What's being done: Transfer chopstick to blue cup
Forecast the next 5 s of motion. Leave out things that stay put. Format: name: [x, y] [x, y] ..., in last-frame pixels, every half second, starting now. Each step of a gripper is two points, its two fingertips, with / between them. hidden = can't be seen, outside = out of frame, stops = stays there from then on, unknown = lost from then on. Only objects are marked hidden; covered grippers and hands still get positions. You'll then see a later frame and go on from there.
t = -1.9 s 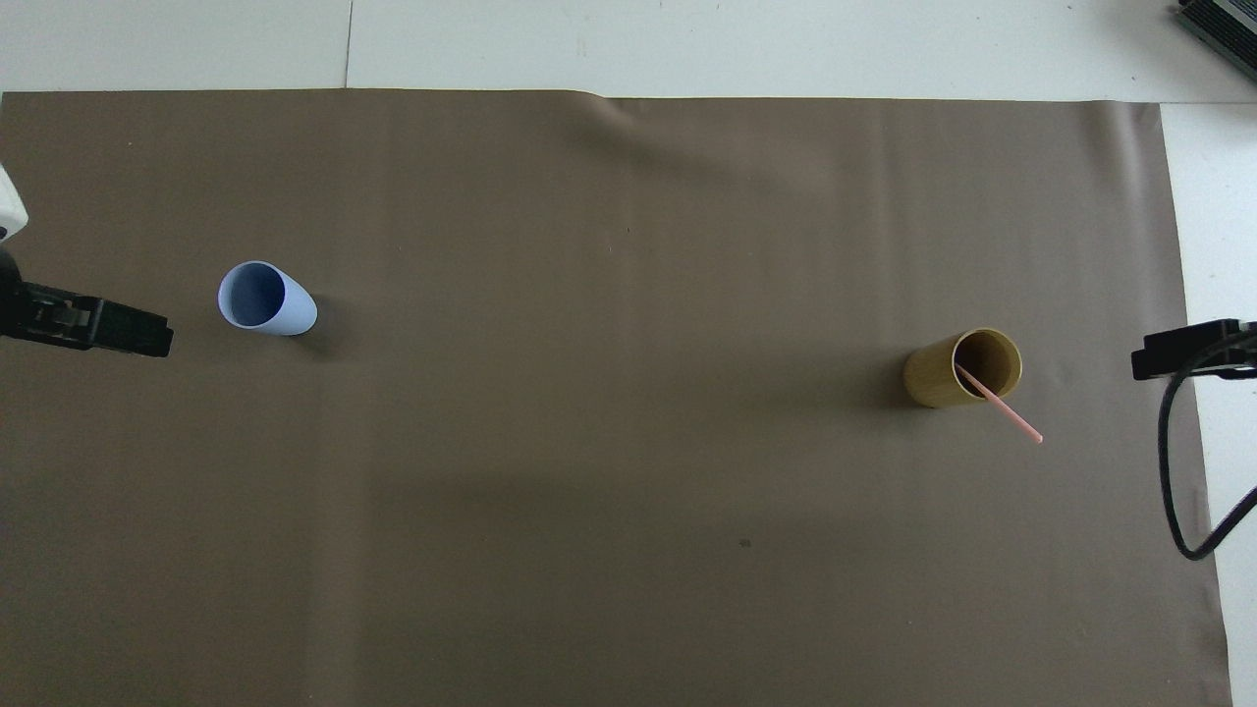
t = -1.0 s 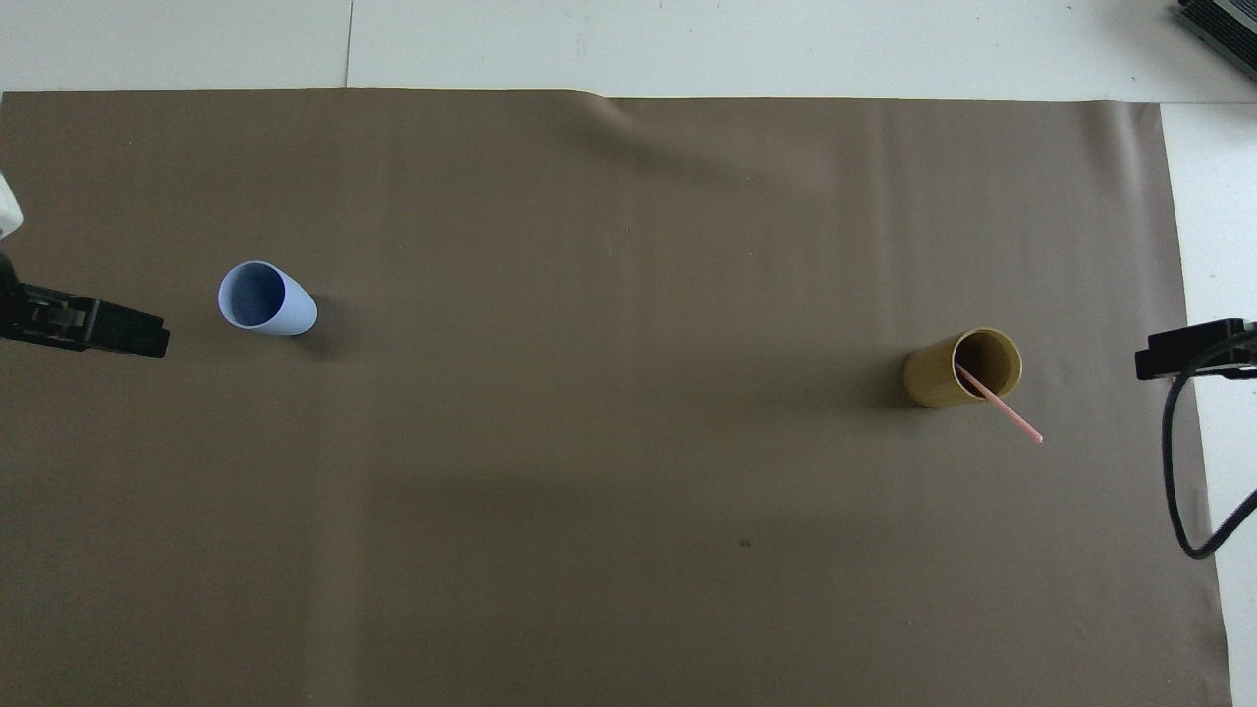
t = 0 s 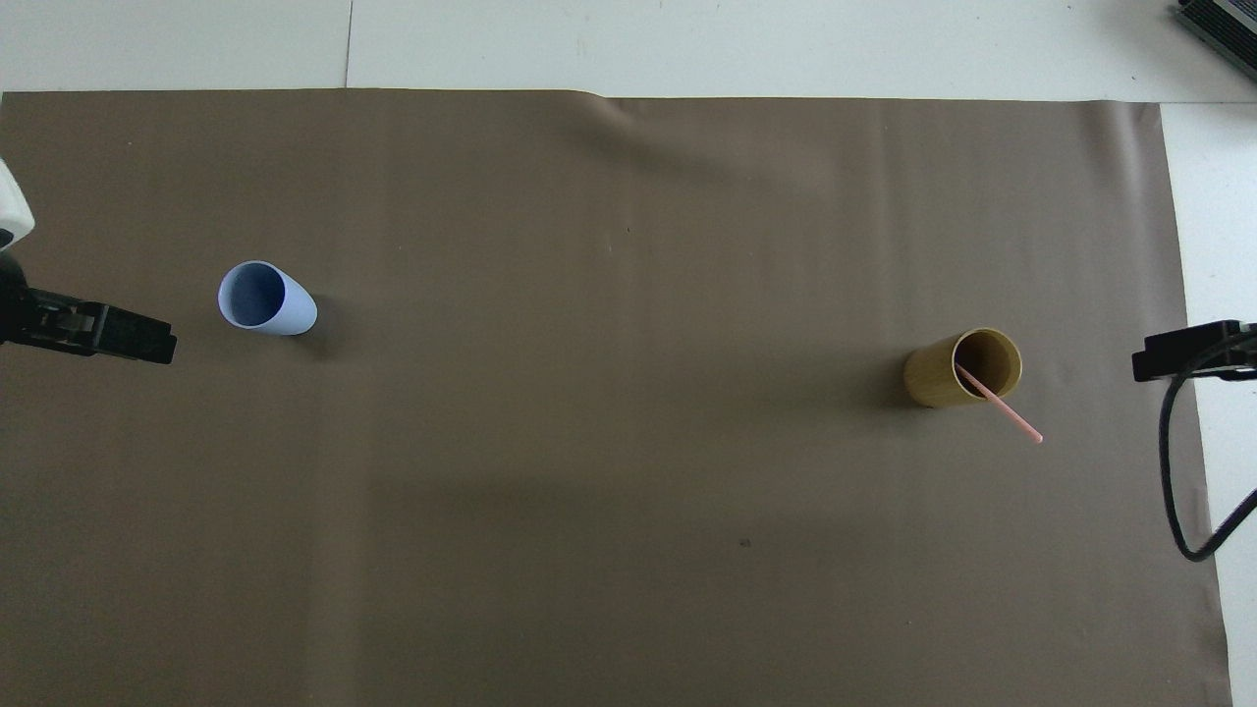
blue cup: [267, 298] [267, 298] [267, 298] [267, 298] [267, 298] [267, 298] [267, 299] [267, 303] [341, 300] [526, 347] [648, 411]
robot's left gripper: [160, 347]/[43, 329] [162, 347]/[46, 329] [156, 316]/[40, 299] [147, 259]/[39, 246] [172, 235]/[80, 223] [235, 275]/[159, 265] [256, 297]/[185, 288] [245, 306]/[228, 304] [300, 295]/[296, 294] [504, 348]/[501, 348] [622, 414]/[616, 414]

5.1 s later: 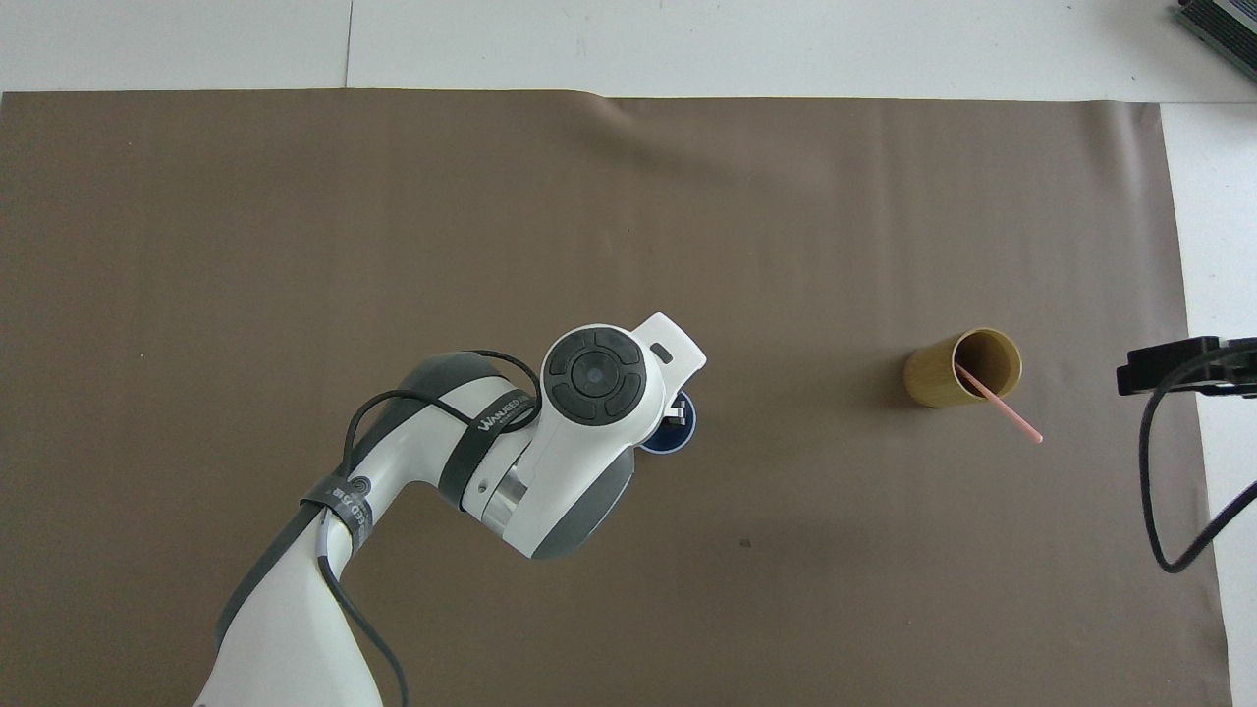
pink chopstick: [992, 397] [992, 397] [992, 397] [992, 397] [992, 397] [992, 397] [988, 397] [993, 393] [1022, 391] [993, 416] [885, 423]
robot's left gripper: [632, 416]/[622, 416] [648, 391]/[576, 393] [508, 369]/[417, 367] [236, 308]/[127, 302] [88, 344]/outside stops
robot's right gripper: [1243, 384]/[1127, 381] [1235, 389]/[1120, 386] [1208, 402]/[1098, 400] [1116, 394]/[1023, 395] [1062, 398]/[981, 409] [1074, 429]/[997, 439] [1025, 438]/[1012, 439] [1024, 432]/[1017, 433] [1074, 439]/[1067, 439] [1114, 480]/[1104, 480] [906, 475]/[897, 471]

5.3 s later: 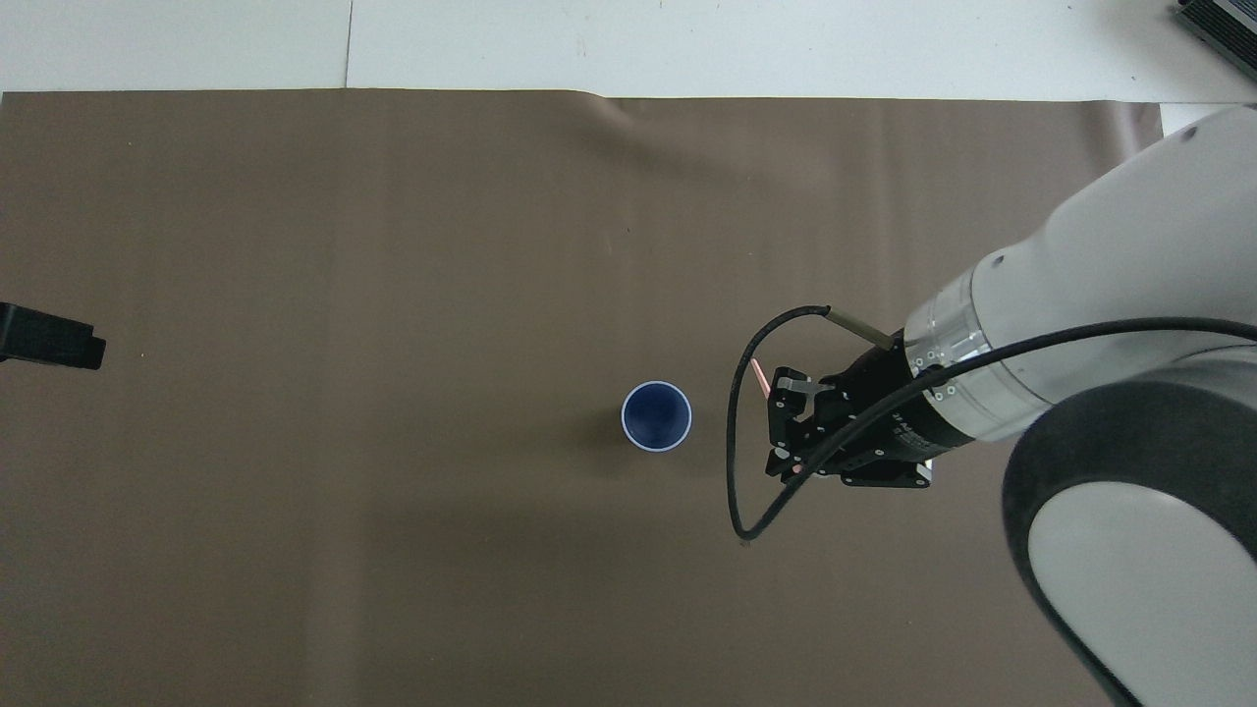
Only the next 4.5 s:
pink chopstick: [776, 414] [688, 427] [648, 440] [657, 452] stops
robot's left gripper: [86, 352]/outside [86, 352]/outside [86, 352]/outside [86, 352]/outside [86, 352]/outside [86, 352]/outside [94, 360]/outside [103, 370]/outside stops
robot's right gripper: [784, 470]/[775, 466] [685, 469]/[677, 464] [627, 486]/[621, 481] [646, 499]/[635, 491] [752, 497]/[674, 449] [938, 419]/[835, 406] [1075, 408]/[970, 399] [1204, 381]/[1096, 370] outside/[1139, 339] outside/[1146, 365]

